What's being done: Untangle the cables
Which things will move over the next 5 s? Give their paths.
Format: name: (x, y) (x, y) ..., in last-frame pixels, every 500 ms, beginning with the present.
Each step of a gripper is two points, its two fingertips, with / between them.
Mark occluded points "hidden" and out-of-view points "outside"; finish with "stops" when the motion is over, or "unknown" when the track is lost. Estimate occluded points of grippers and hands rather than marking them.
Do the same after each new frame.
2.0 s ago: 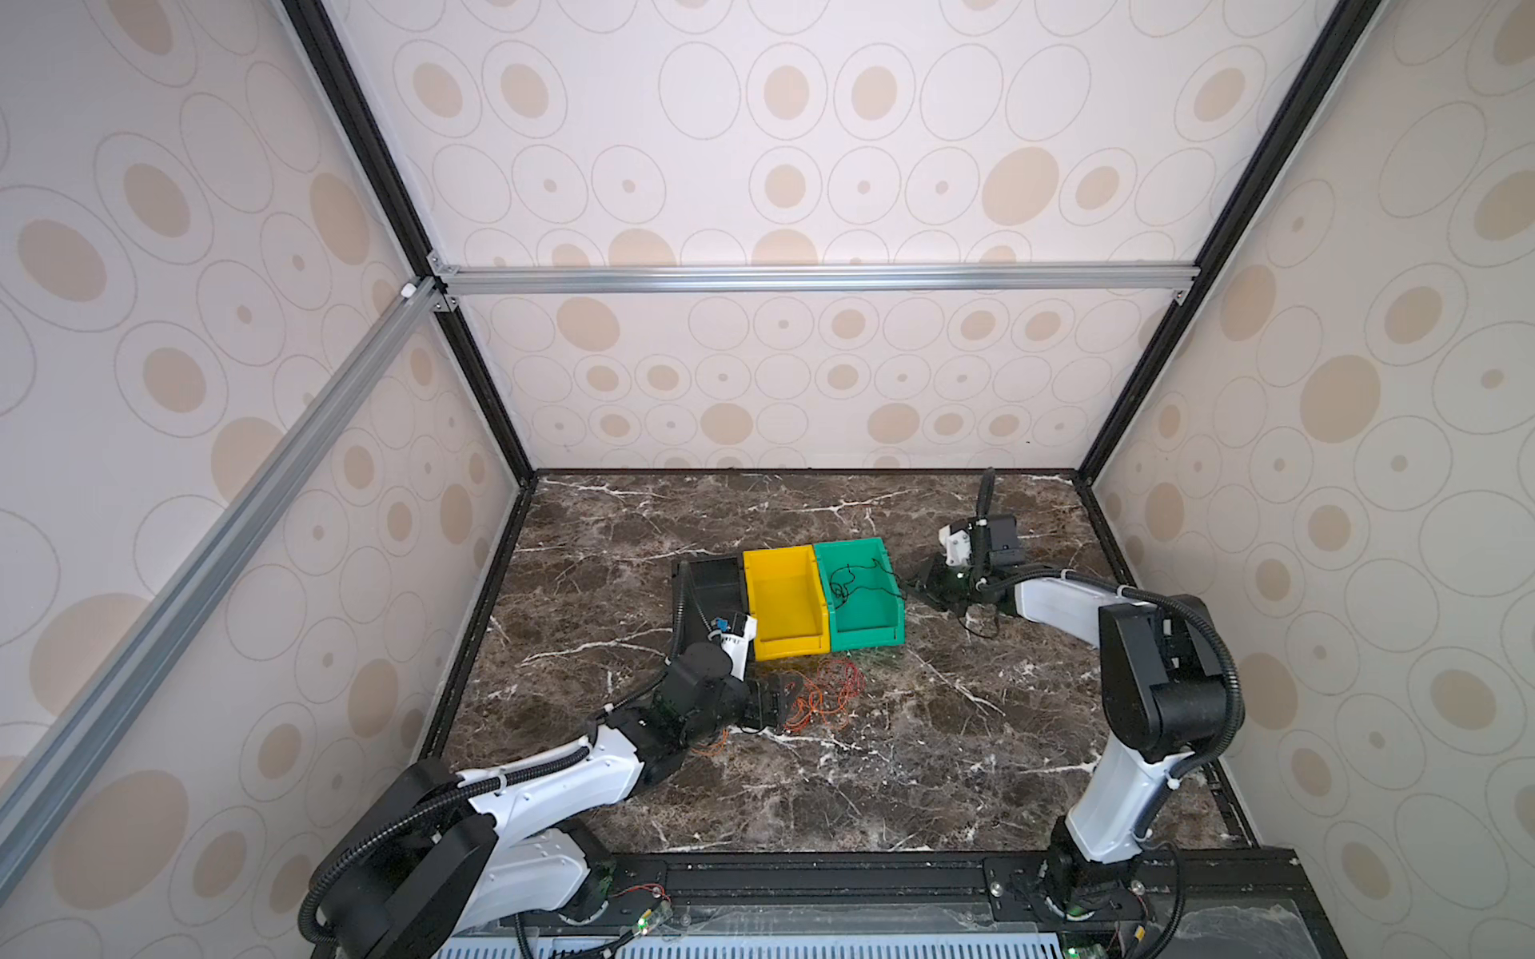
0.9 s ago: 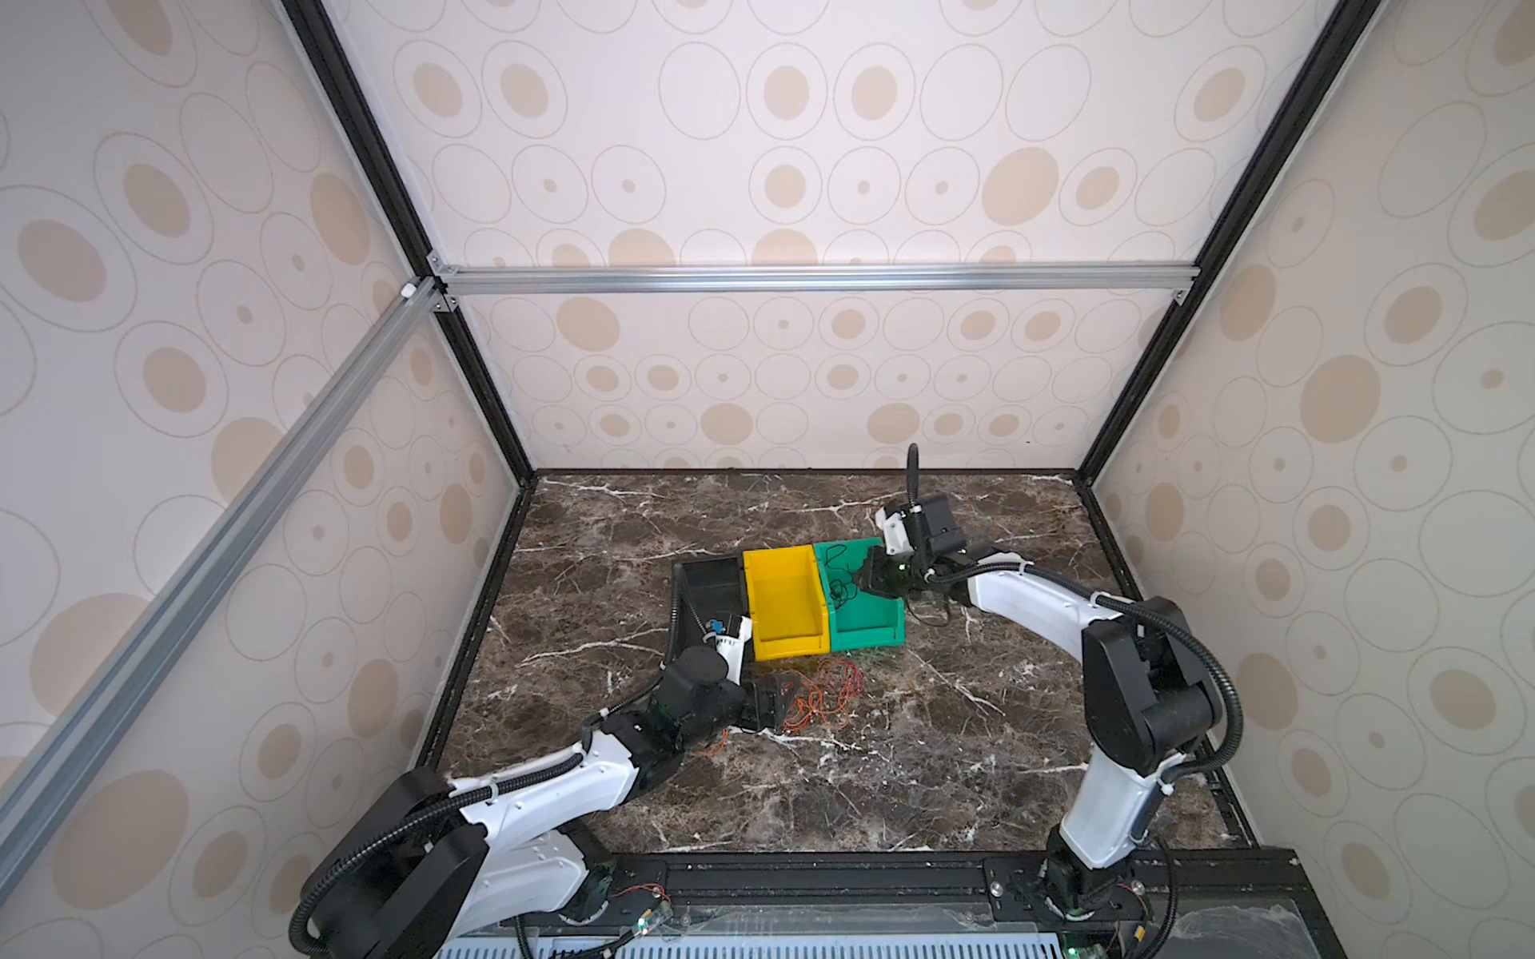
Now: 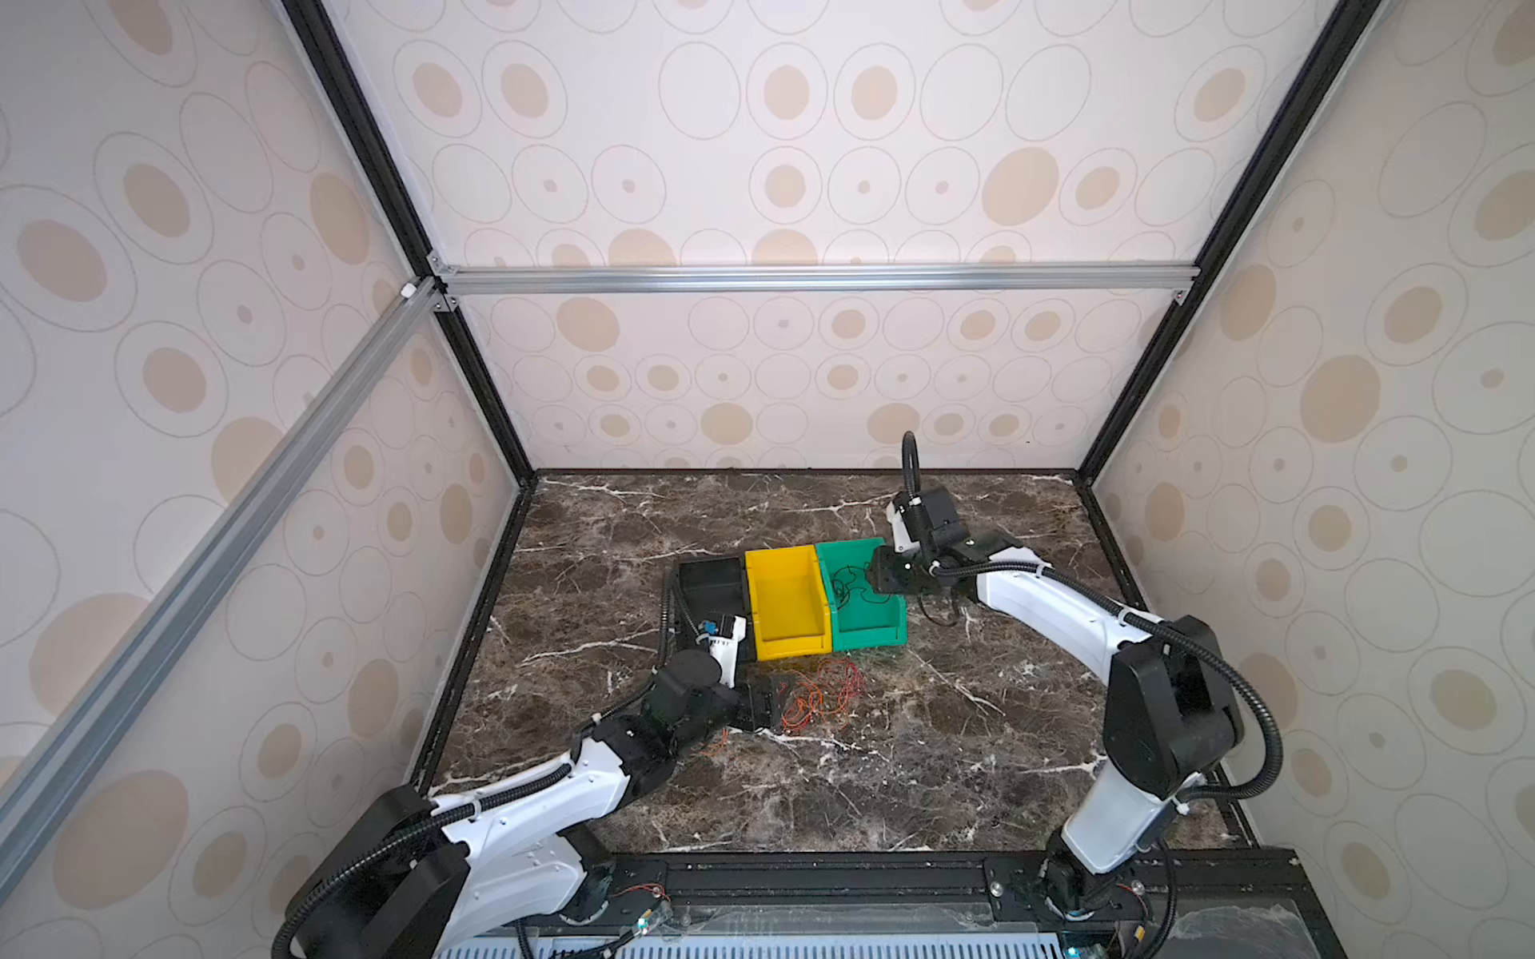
orange cable: (717, 731) (716, 734) (714, 736) (712, 738) (708, 734) (706, 732) (719, 679) (736, 614) (747, 575) (750, 577) (749, 595)
robot's left gripper: (748, 671)/(792, 678) (747, 670)/(791, 677) (732, 685)/(778, 686) (699, 694)/(745, 687) (690, 694)/(724, 687) (707, 681)/(710, 681) (725, 643)/(727, 642) (744, 578)/(746, 578) (756, 559)/(758, 559) stops
robot's right gripper: (865, 576)/(889, 577) (850, 573)/(869, 575) (853, 590)/(872, 592) (836, 641)/(855, 641) (833, 651)/(851, 650) (833, 650)/(850, 650) (825, 649)/(842, 648) (801, 628)/(815, 627) (780, 617)/(794, 617) (772, 645)/(782, 644) (829, 640)/(831, 640)

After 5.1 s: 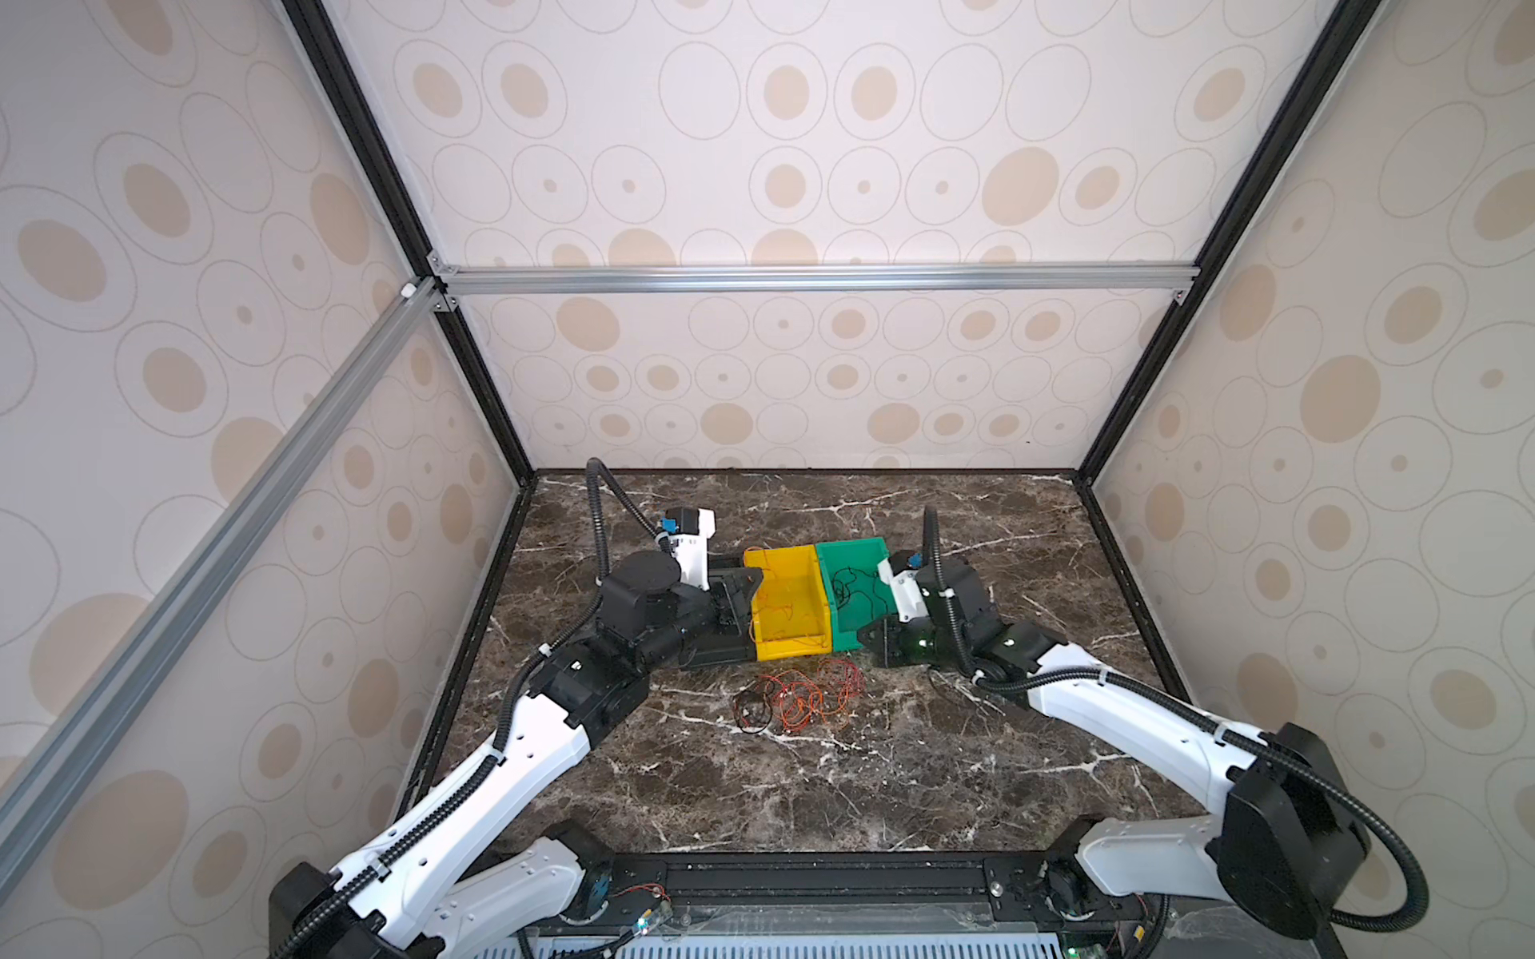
orange cable: (748, 599) (748, 623) (778, 630) (797, 633) (798, 633) (793, 629) (808, 625) (834, 621) (865, 619) (885, 605) (889, 582)
robot's left gripper: (758, 573)/(760, 573) (753, 591)/(755, 591) (785, 593)/(787, 593) (799, 595)/(801, 595) (802, 596)/(804, 596) (796, 593)/(798, 593) (776, 608)/(778, 608) (777, 632)/(779, 632) (792, 647)/(794, 647) (818, 653)/(835, 656) (824, 652)/(853, 666)
robot's right gripper: (859, 635)/(860, 635) (921, 637)/(924, 638) (852, 626)/(865, 622) (821, 628)/(831, 617) (801, 636)/(810, 624) (815, 615)/(816, 614) (839, 605)/(841, 604) (874, 598)/(875, 597) (917, 605)/(919, 604) (928, 590)/(930, 589) (938, 553)/(940, 553)

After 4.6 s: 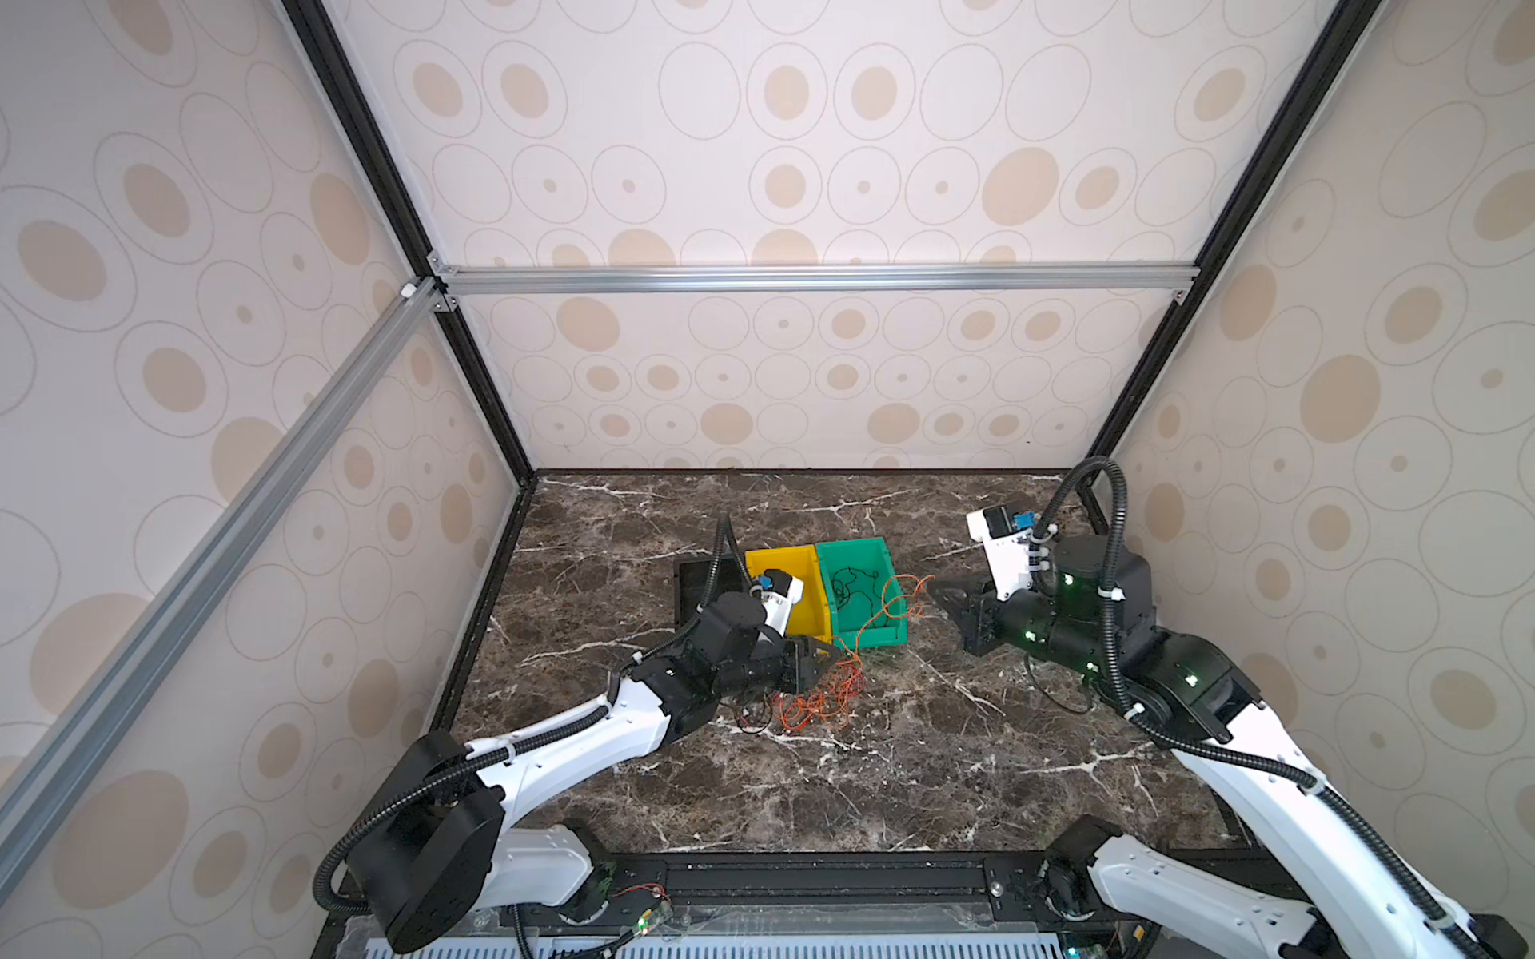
orange cable: (887, 602) (889, 579) (886, 563) (875, 555) (854, 538) (823, 522) (803, 527) (756, 561) (741, 577) stops
robot's left gripper: (818, 650)/(840, 655) (826, 653)/(853, 668) (826, 655)/(855, 672) (844, 650)/(849, 653) (826, 612)/(828, 613) (777, 572)/(779, 572) (763, 584)/(765, 584) (720, 601)/(723, 601) (707, 611)/(738, 610) (709, 596)/(749, 604) (736, 577)/(762, 587)
robot's right gripper: (930, 585)/(932, 584) (936, 552)/(938, 552) (927, 541)/(929, 540) (915, 537)/(917, 537) (896, 528)/(898, 528) (860, 513)/(861, 513) (842, 520)/(843, 520) (787, 561)/(788, 561) (765, 551)/(766, 551) stops

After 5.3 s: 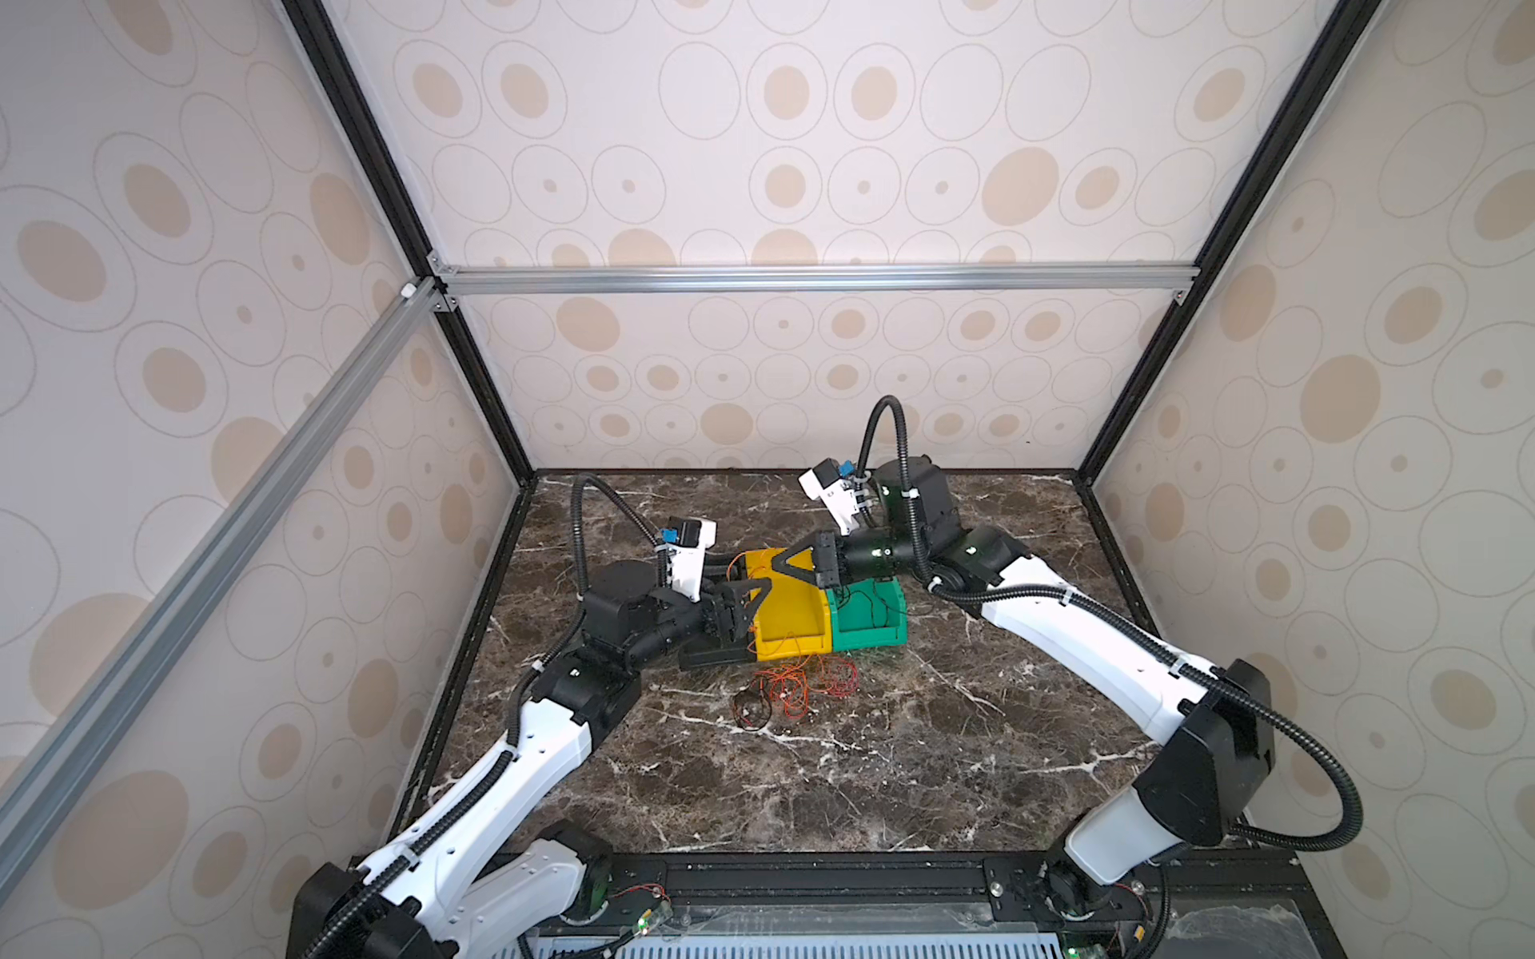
orange cable: (746, 585) (742, 587) (738, 580) (727, 566) (722, 559) (717, 561) (720, 568) stops
orange cable: (789, 690) (789, 690) (789, 690) (789, 690) (789, 690) (789, 690) (791, 683) (798, 659) (799, 662) (794, 674) (789, 685)
robot's left gripper: (737, 571)/(769, 583) (755, 576)/(760, 577) (743, 565)/(745, 566) (741, 556)/(743, 556) (738, 550)/(739, 550) (731, 552)/(734, 553) (732, 560)/(734, 561) (739, 564)/(741, 565) (745, 575)/(747, 575) (745, 571)/(747, 572) (716, 572)/(718, 572)
robot's right gripper: (772, 565)/(773, 564) (765, 573)/(766, 573) (808, 578)/(824, 576) (802, 651)/(821, 643) (778, 649)/(790, 644) (797, 597)/(798, 596) (813, 547)/(814, 546) (829, 510)/(830, 509) (854, 494)/(855, 492) (884, 484)/(886, 482) (799, 525)/(801, 523)

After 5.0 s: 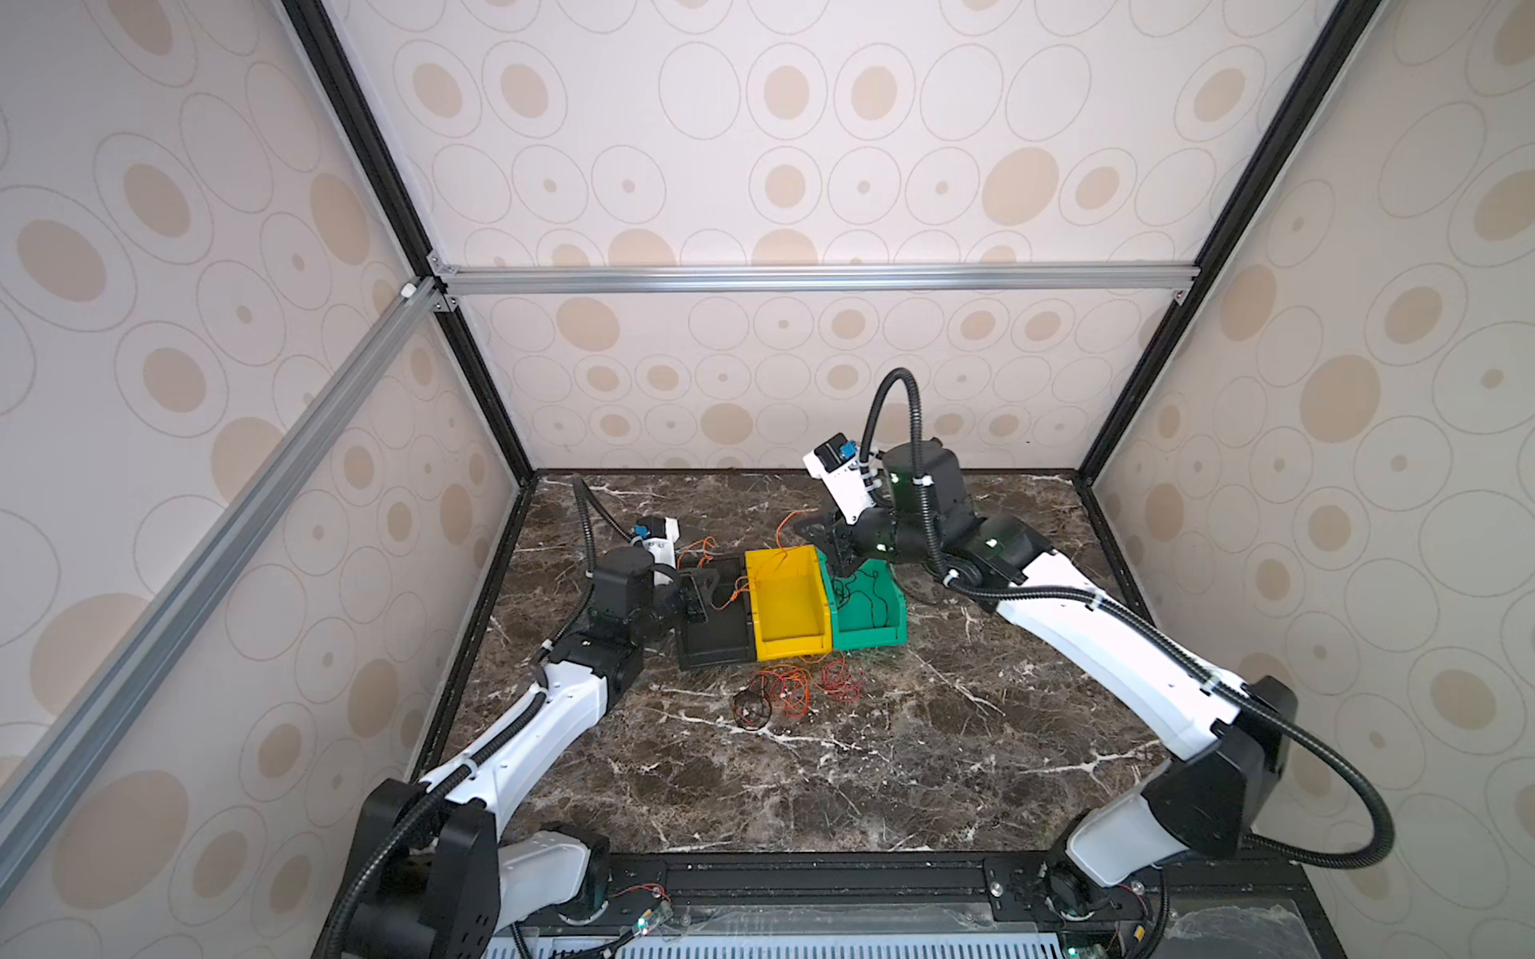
orange cable: (715, 573) (718, 582) (722, 592) (712, 599) (714, 611) stops
robot's left gripper: (714, 574)/(716, 574) (705, 605)/(721, 600) (685, 593)/(712, 585) (649, 614)/(677, 604) (658, 630)/(684, 620) (725, 669)/(754, 667) (748, 702)/(781, 702) (748, 701)/(777, 701) (753, 706)/(776, 706) (749, 693)/(778, 694) (782, 671)/(813, 679)
robot's right gripper: (795, 527)/(796, 526) (761, 550)/(762, 549) (746, 555)/(747, 555) (716, 579)/(724, 576) (726, 587)/(743, 582) (806, 606)/(827, 600) (815, 648)/(841, 647) (814, 654)/(829, 659) (830, 657)/(831, 658) (854, 628)/(856, 628) (846, 609)/(848, 610)

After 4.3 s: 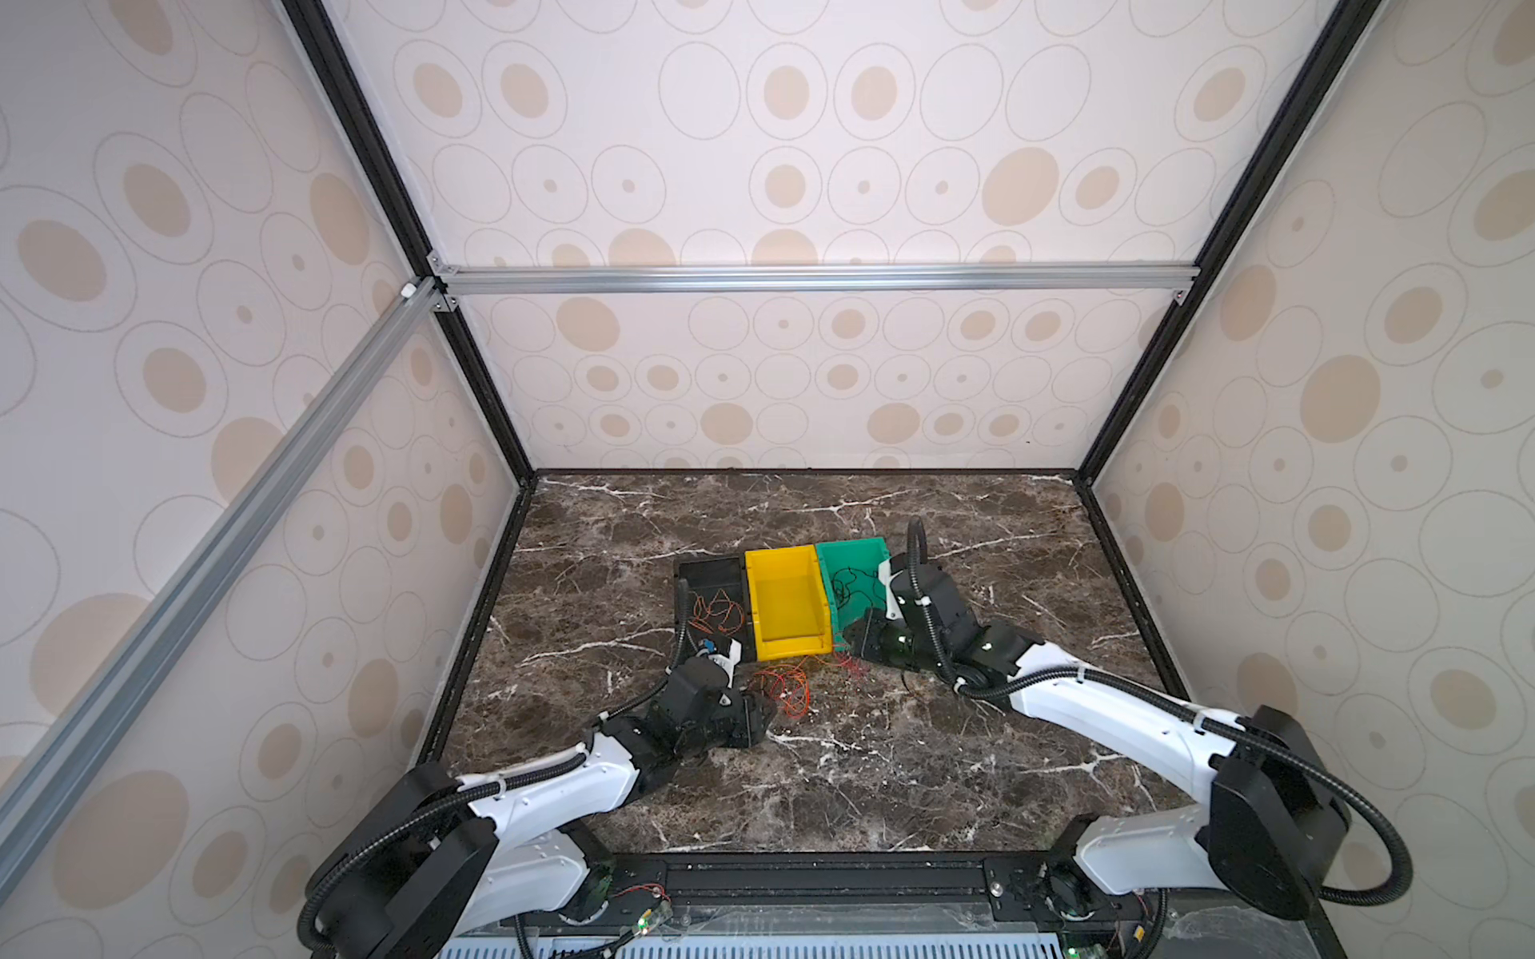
orange cable: (787, 690) (796, 673) (806, 655) (815, 638) (827, 627) (830, 615) (821, 604) (815, 597) (811, 595) (806, 593) (774, 585)
red cable: (815, 676) (812, 679) (809, 682) (806, 686) (828, 672) (829, 661) (810, 654) (803, 650) (808, 642) (812, 634) (825, 651)
robot's left gripper: (749, 708)/(775, 709) (763, 676)/(794, 680) (806, 647)/(838, 660) (829, 632)/(840, 637) (841, 622)/(843, 623) (827, 606)/(829, 607) (820, 591)/(822, 591) (819, 586)/(820, 587) (813, 586)/(815, 586) (814, 582)/(815, 582) (787, 567)/(789, 567)
robot's right gripper: (845, 633)/(847, 633) (853, 614)/(855, 615) (837, 597)/(838, 597) (836, 578)/(837, 578) (846, 578)/(852, 584) (870, 599)/(889, 607) (835, 653)/(855, 651) (811, 653)/(825, 647) (807, 646)/(823, 637) (793, 652)/(809, 644) (813, 644)/(815, 643)

